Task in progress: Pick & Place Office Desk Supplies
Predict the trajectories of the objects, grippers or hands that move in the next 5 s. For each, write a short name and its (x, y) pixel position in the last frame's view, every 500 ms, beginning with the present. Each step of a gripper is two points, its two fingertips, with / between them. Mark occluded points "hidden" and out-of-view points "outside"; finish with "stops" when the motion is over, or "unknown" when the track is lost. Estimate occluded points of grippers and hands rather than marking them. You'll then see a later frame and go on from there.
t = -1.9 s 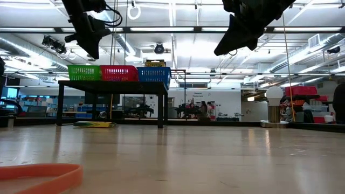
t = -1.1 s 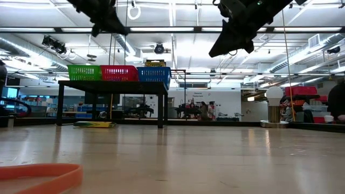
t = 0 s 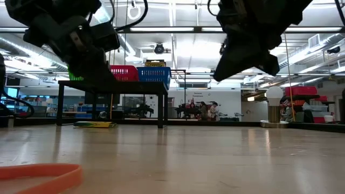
yellow and green Crayola crayon box: hidden hidden hidden (308, 130) (274, 130) (217, 128) (183, 128) (183, 128) (184, 126) (185, 128) (188, 128)
robot's left gripper: (122, 90)/(122, 90) (106, 86)/(106, 86) (124, 77)/(124, 76) (119, 75)/(119, 75) (103, 70)/(103, 70) (97, 74)/(97, 73) (104, 87)/(104, 87) (100, 91)/(100, 91) (95, 96)/(95, 95) (106, 88)/(106, 88) (110, 86)/(110, 86)
robot's right gripper: (216, 80)/(216, 80) (292, 77)/(290, 78) outside outside (228, 101)/(227, 101) (173, 108)/(169, 106) (181, 70)/(193, 76) (170, 99)/(198, 108) (167, 119)/(198, 122) (170, 116)/(201, 120) (171, 114)/(203, 119)

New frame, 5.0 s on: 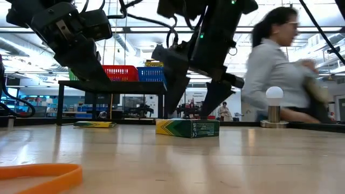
yellow and green Crayola crayon box: (188, 128) (188, 128) (194, 128) (200, 128) (203, 127) (203, 127) (203, 127) (203, 127) (197, 121) (168, 108) (143, 98)
robot's left gripper: (110, 86)/(110, 86) (101, 83)/(101, 83) (97, 86)/(97, 86) (94, 88)/(93, 87) (95, 88)/(95, 88) (91, 84)/(91, 84) (88, 91)/(87, 90) (87, 93)/(86, 93) (85, 93)/(85, 93) (100, 68)/(97, 63) (120, 71)/(109, 67)
robot's right gripper: (171, 114)/(203, 119) (168, 104)/(185, 113) (244, 124)/(246, 123) (209, 107)/(209, 107) (238, 132)/(238, 132) (182, 95)/(193, 99) (169, 111)/(191, 110) (176, 128)/(192, 121) (181, 118)/(182, 117) (163, 80)/(164, 81) (133, 60)/(134, 60)

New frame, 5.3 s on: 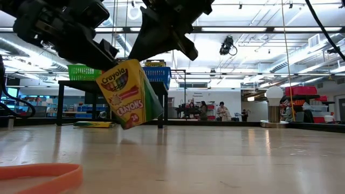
yellow and green Crayola crayon box: (129, 94) (140, 99) (151, 105) (158, 108) (160, 108) (157, 108) (157, 108) (157, 108) (157, 108) (158, 107) (147, 53)
robot's left gripper: (121, 71)/(113, 68) (118, 67)/(118, 67) (139, 80)/(139, 80) (155, 89)/(155, 89) (154, 91)/(155, 89) (154, 89)/(155, 81) (151, 68)/(153, 59) (130, 68)/(130, 67) (119, 76)/(119, 76) stops
robot's right gripper: (133, 60)/(133, 60) (149, 52)/(153, 56) (205, 66)/(205, 66) (209, 63)/(209, 63) (206, 60)/(206, 60) (205, 58)/(206, 60) (200, 53)/(200, 55) (180, 56)/(181, 62) (162, 79)/(163, 82) (166, 96)/(165, 98) (156, 44)/(156, 47)

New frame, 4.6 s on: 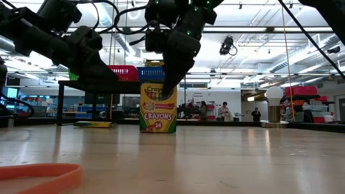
yellow and green Crayola crayon box: (158, 107) (144, 39) (154, 52) (156, 63) (156, 70) stops
robot's left gripper: (118, 79)/(118, 78) (118, 78)/(118, 77) (118, 78)/(118, 77) (119, 77)/(119, 77) (119, 77)/(119, 76) (118, 76)/(118, 75) (116, 75)/(116, 75) (115, 74)/(115, 74) (107, 76)/(106, 76) (97, 84)/(97, 83) (65, 104)/(49, 93)
robot's right gripper: (165, 95)/(165, 97) (153, 31)/(154, 35) (160, 44)/(162, 45) (160, 59)/(161, 59) (159, 57)/(160, 57) (157, 53)/(160, 52) (161, 39)/(162, 39) (157, 46)/(158, 47) (223, 71)/(223, 71) (259, 92)/(259, 92) (262, 90)/(262, 90)

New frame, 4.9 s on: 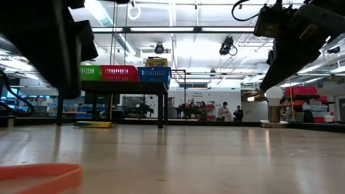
orange rubber wristband: (33, 179) (36, 179) (40, 152) (74, 51) (121, 11) (97, 27) hidden hidden hidden hidden hidden
robot's left gripper: (75, 94)/(64, 83) (46, 162)/(26, 164) (48, 168)/(47, 168) (110, 16)/(110, 16) (130, 14)/(130, 14) (99, 35)/(99, 35) (95, 69)/(95, 69) (93, 67)/(98, 66) (117, 41)/(119, 40) (146, 33)/(147, 33) (169, 41)/(170, 41)
robot's right gripper: (262, 90)/(262, 90) (260, 89)/(260, 89) (257, 86)/(257, 86) (254, 84)/(254, 84) (250, 83)/(250, 83) (236, 82)/(236, 82) (229, 80)/(229, 80) (228, 79)/(228, 79) (235, 82)/(235, 82) (280, 73)/(280, 73) outside

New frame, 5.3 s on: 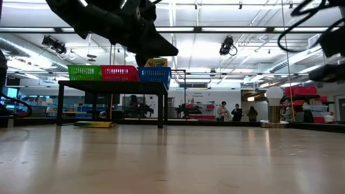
purple coil keychain: hidden hidden hidden (293, 104) (240, 72) (213, 50) (206, 37) (180, 32) (147, 35) (130, 57) hidden
robot's left gripper: (177, 50)/(177, 50) (178, 52)/(178, 50) (178, 53)/(178, 50) (176, 53)/(178, 47) (174, 56)/(179, 40) (197, 47)/(205, 32) (201, 41)/(203, 37) (177, 34)/(177, 33) (146, 30)/(147, 29) (127, 52)/(127, 52) (121, 68)/(122, 67)
robot's right gripper: outside outside outside (291, 95)/(291, 95) (243, 67)/(244, 67) (217, 43)/(218, 44) (213, 31)/(213, 32) (211, 26)/(215, 36) (214, 31)/(214, 33) (212, 34)/(212, 34) (212, 34)/(212, 35)

